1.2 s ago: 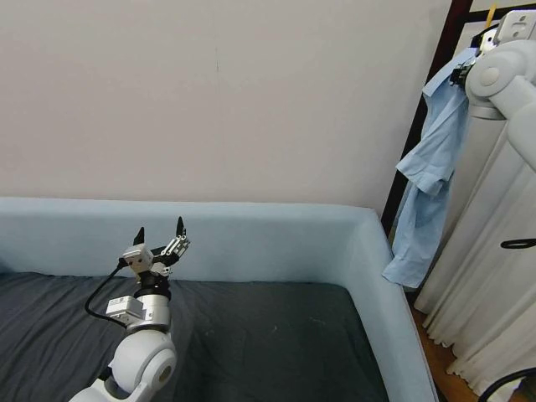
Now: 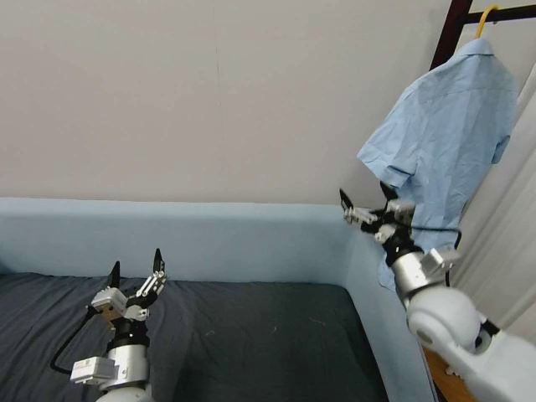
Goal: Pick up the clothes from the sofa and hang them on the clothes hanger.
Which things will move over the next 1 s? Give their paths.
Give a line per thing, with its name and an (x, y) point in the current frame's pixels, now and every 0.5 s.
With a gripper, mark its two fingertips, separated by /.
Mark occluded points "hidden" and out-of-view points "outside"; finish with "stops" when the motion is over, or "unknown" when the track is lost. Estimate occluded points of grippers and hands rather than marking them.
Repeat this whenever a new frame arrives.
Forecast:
light blue shirt: (441, 148) (437, 154) (433, 160)
robot's left gripper: (119, 263)/(155, 250) (128, 309)/(167, 297) (126, 318)/(166, 306)
robot's right gripper: (379, 182)/(343, 188) (370, 261)/(335, 267) (374, 269)/(338, 274)

